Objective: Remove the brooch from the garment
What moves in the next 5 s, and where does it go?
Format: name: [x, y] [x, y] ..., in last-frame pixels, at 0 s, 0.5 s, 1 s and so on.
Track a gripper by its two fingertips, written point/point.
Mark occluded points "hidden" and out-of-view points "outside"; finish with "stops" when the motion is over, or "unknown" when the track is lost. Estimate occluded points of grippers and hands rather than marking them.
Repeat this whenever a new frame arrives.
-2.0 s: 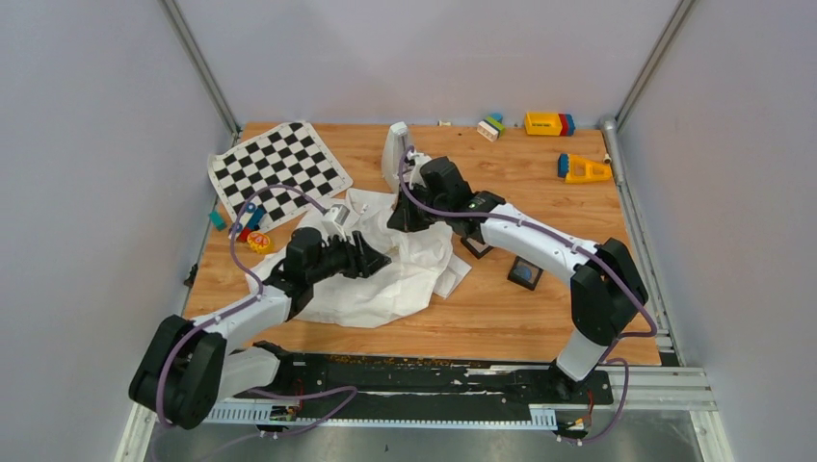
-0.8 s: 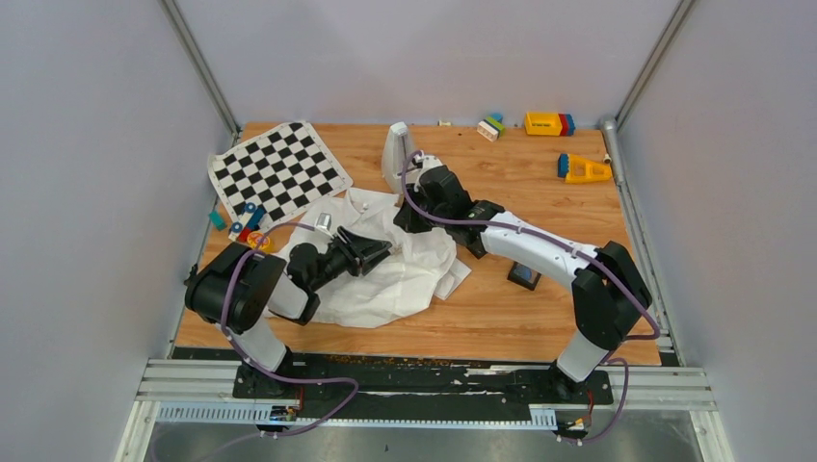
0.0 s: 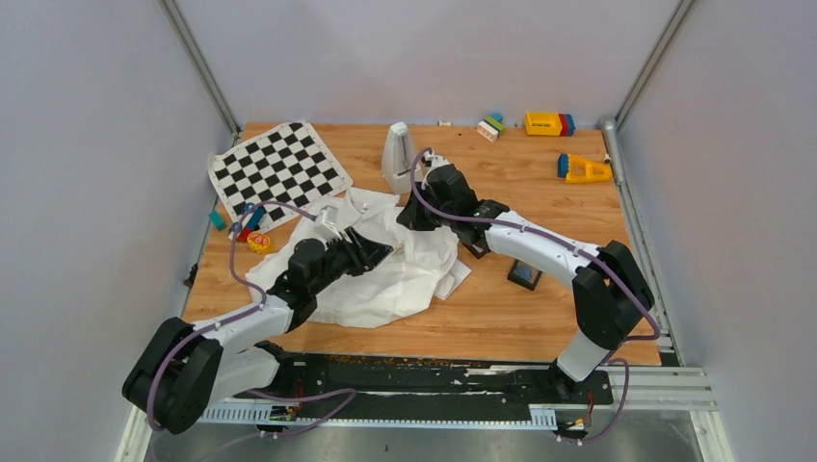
gold brooch: hidden hidden hidden hidden [398, 259] [402, 265] [421, 278] [416, 272] [410, 266] stops
robot's left gripper: [381, 249]/[391, 247] [387, 248]/[397, 255] [386, 251]/[396, 260] [393, 258]/[396, 261] [394, 261]/[394, 261] [398, 268]/[398, 268] [415, 282]/[415, 282] [404, 269]/[404, 269] [404, 271]/[404, 271] [403, 271]/[403, 271] [395, 260]/[406, 278]
robot's right gripper: [399, 220]/[400, 220] [392, 225]/[393, 225] [387, 232]/[388, 232] [387, 234]/[387, 234] [390, 230]/[394, 231] [404, 245]/[412, 246] [415, 239]/[419, 240] [426, 242]/[442, 249] [413, 261]/[426, 273] [403, 266]/[411, 273] [406, 261]/[407, 261]

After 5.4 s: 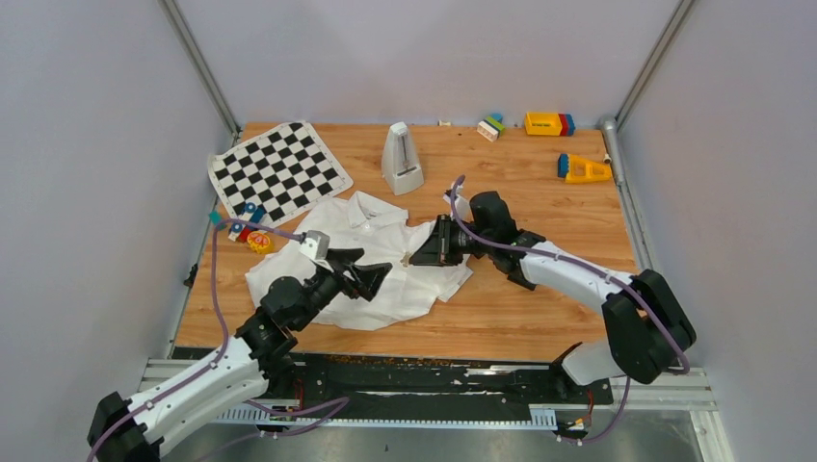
gold brooch: [406, 259] [412, 248] [411, 251] [410, 257] [412, 261] [415, 270] [418, 278] stops
robot's left gripper: [366, 251]/[390, 263] [384, 276]/[388, 272] [397, 265]/[397, 263] [401, 262]/[401, 261] [404, 260]/[404, 260] [407, 268]/[407, 268] [411, 275]/[411, 275] stops
robot's right gripper: [411, 260]/[412, 261] [417, 252]/[417, 251] [416, 257]/[417, 256] [416, 262]/[416, 261] [414, 267]/[415, 267] [417, 284]/[419, 274] [426, 284]/[426, 277] [427, 282]/[427, 277] [432, 278]/[434, 270] [433, 278]/[434, 274] [431, 281]/[434, 277]

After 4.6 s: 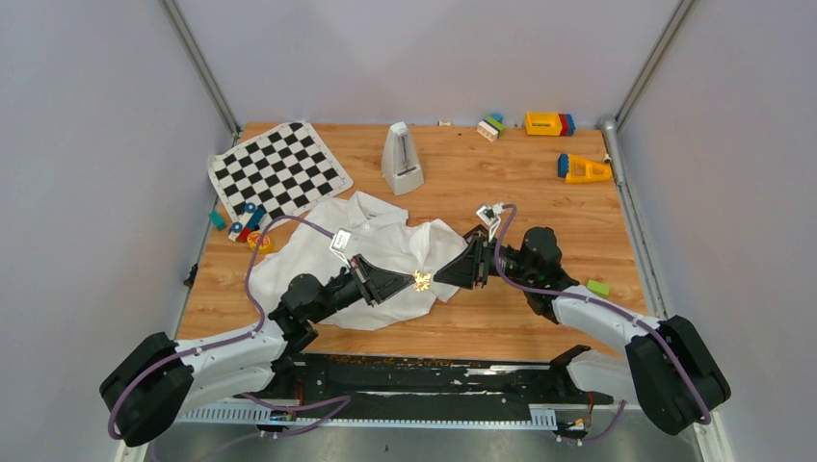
robot's right gripper: [433, 276]/[435, 273] [429, 284]/[432, 278] [427, 292]/[428, 285] [426, 292]/[426, 285] [427, 294]/[426, 285] [430, 281]/[429, 273] [428, 277]/[428, 273] [429, 279]/[429, 273] [427, 283]/[428, 277] [426, 279]/[427, 277] [425, 277]/[427, 274]

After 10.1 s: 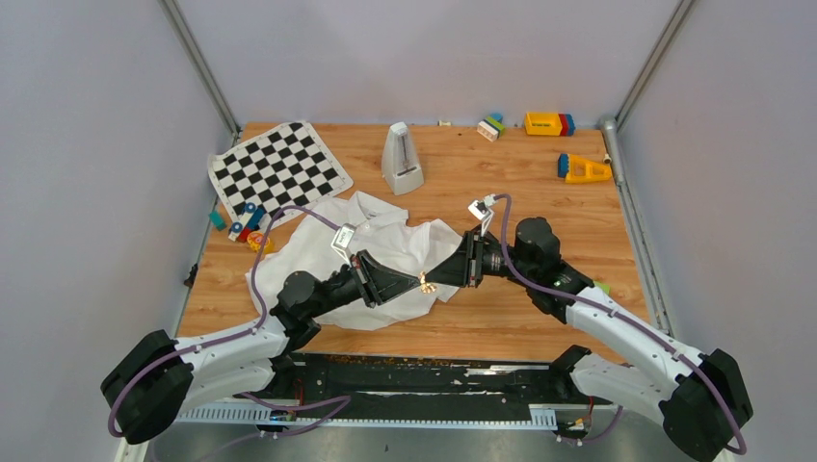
white shirt: [357, 263] [357, 263] [357, 263] [357, 263] [357, 263] [350, 261] [334, 258] stops
gold brooch: [426, 283] [425, 283] [425, 283] [434, 287] [435, 289] [402, 279] [373, 271] [369, 272] stops
robot's left gripper: [420, 280]/[420, 280] [419, 280]/[419, 280] [418, 280]/[418, 280] [423, 281]/[423, 281] [444, 291]/[444, 291] [390, 277]/[390, 277] [366, 266]/[366, 266] [362, 271]/[362, 271] stops
robot's right gripper: [426, 276]/[427, 275] [427, 273]/[429, 272] [428, 273]/[431, 271] [449, 259]/[460, 258] [486, 249]/[502, 253] [487, 245]/[505, 250] [485, 244]/[498, 250] [470, 245]/[485, 248] [463, 243]/[481, 241] [461, 243]/[474, 241] [463, 242]/[472, 241]

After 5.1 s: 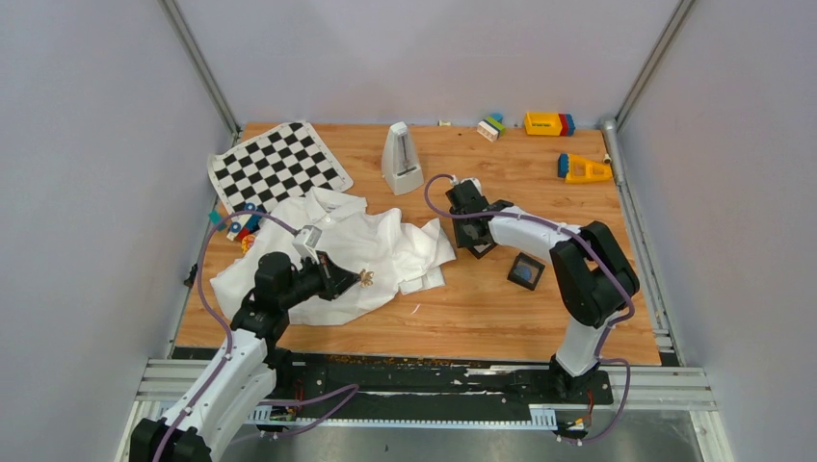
gold brooch: [366, 277] [366, 277] [366, 277] [379, 285] [410, 271] [430, 255] [443, 261] [451, 266] [458, 268] [460, 269] hidden
black square display frame: [477, 241] [481, 246] [480, 248] [483, 259] [462, 274] stops
robot's left gripper: [359, 276]/[359, 276] [360, 276]/[360, 276] [360, 276]/[360, 276] [370, 280]/[370, 280] [401, 269]/[401, 269] [428, 252]/[428, 252] [438, 262]/[438, 262] [446, 265]/[446, 265] [451, 264]/[451, 264] [452, 268]/[452, 268] [455, 271]/[455, 273]
robot's right gripper: [464, 242]/[472, 241] [466, 245]/[470, 244] [465, 242]/[468, 242] [470, 241]/[472, 242] [459, 255]/[460, 257] stops

